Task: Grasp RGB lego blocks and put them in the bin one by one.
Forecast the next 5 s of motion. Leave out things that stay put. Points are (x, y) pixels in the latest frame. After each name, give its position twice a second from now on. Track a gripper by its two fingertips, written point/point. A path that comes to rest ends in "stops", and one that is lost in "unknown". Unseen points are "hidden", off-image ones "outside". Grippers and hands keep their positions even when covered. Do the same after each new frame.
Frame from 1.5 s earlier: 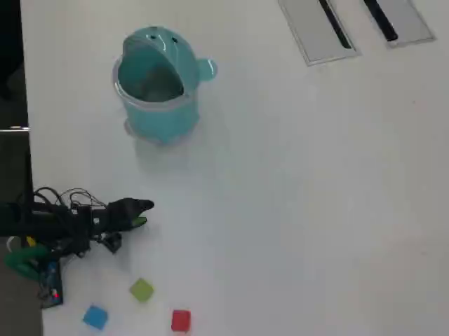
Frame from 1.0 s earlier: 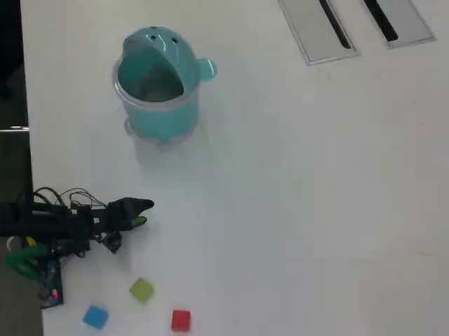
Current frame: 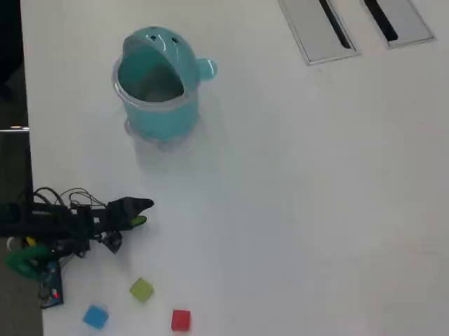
gripper: (151, 208)/(145, 217) (151, 207)/(146, 217) (155, 200)/(154, 211) (157, 206)/(157, 221) (158, 216)/(156, 232) (156, 229)/(151, 244) (151, 243)/(142, 259) (152, 246)/(143, 261) (157, 251)/(147, 266) (169, 281)/(157, 296) (172, 299)/(158, 313)

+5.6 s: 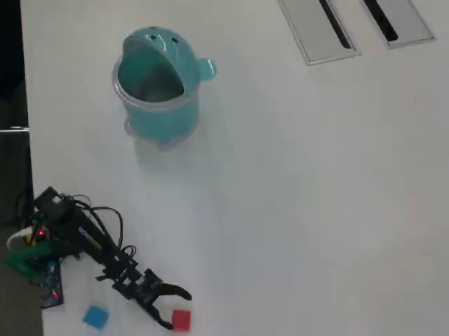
red block: (181, 321) (181, 321) (182, 321) (186, 324) (190, 330) (185, 327) (177, 305) (173, 267) (169, 229) (141, 160) (113, 95)
gripper: (190, 306)/(178, 321) (185, 309)/(174, 324) (185, 308)/(175, 322) (193, 315)/(183, 330) (195, 329)/outside (192, 326)/(186, 334) (184, 300)/(178, 308) (175, 264)/(169, 273) (173, 220)/(171, 230) (158, 142)/(162, 149) (99, 94)/(107, 95)

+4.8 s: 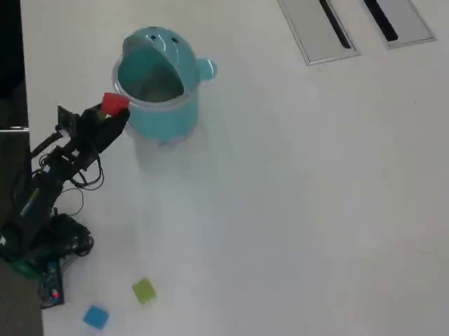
red block: (115, 105) (111, 80) (119, 68) (134, 72) (149, 81) (164, 91) (170, 94) stops
gripper: (115, 100)/(123, 103) (106, 86)/(113, 87) (121, 66)/(128, 67) (132, 64)/(140, 64) (132, 54)/(141, 55) (145, 60)/(158, 64) (137, 67)/(150, 72) (133, 78)/(147, 81) (131, 109)/(144, 113) (138, 134)/(148, 141) (152, 164)/(159, 173)

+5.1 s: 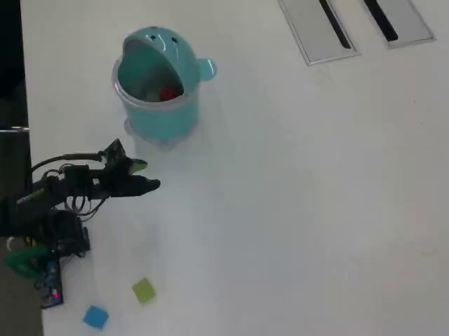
gripper: (152, 168)/(159, 179) (159, 206)/(161, 218) (162, 229)/(161, 243) (154, 252)/(151, 265) (137, 268)/(137, 281) (136, 271)/(138, 283) (140, 277)/(143, 290) (154, 296)/(156, 303) (150, 282)/(153, 292) (151, 286)/(155, 297) (151, 280)/(154, 288)

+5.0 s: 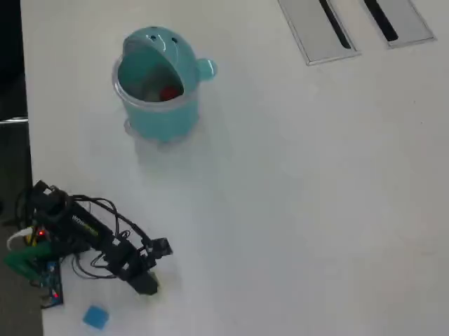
green block: (148, 284) (165, 224) (162, 171) (147, 102) (145, 83) hidden hidden hidden hidden hidden hidden
gripper: (151, 280)/(154, 288) (170, 223)/(174, 230) (161, 174)/(166, 180) (143, 95)/(151, 100) (145, 75)/(153, 78) (146, 77)/(157, 80) (162, 99)/(171, 102) (181, 169)/(185, 177) (180, 193)/(181, 204) (179, 211)/(176, 226) (174, 235)/(167, 251)

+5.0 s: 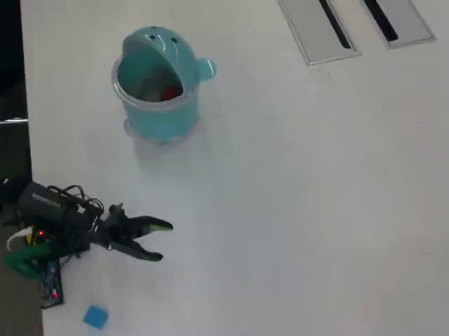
blue block: (95, 317) (95, 317) (95, 317) (95, 317) (95, 317) (95, 317) hidden hidden hidden (161, 323) (178, 267)
gripper: (174, 235)/(167, 251) (161, 270)/(150, 284) (125, 301)/(110, 313) (118, 330)/outside (105, 324)/(89, 335) (105, 316)/(90, 328) (106, 313)/(94, 326) (92, 319)/(85, 327) (112, 323)/(106, 332) (157, 323)/(151, 331) (186, 269)/(180, 278)

